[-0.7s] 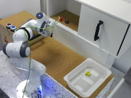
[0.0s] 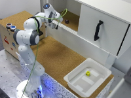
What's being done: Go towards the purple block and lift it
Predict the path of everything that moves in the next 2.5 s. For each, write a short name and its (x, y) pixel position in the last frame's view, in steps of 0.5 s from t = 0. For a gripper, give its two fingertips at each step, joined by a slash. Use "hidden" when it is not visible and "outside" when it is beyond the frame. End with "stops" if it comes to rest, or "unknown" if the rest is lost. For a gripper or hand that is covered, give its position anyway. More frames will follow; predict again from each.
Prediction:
dark purple block: (67, 21) hidden hidden (67, 21) (67, 21) (64, 20)
gripper: (60, 21)/(54, 19) (64, 21)/(59, 18) (67, 21)/(62, 18) (68, 22)/(64, 19) (68, 21)/(65, 19) (66, 19)/(64, 18)

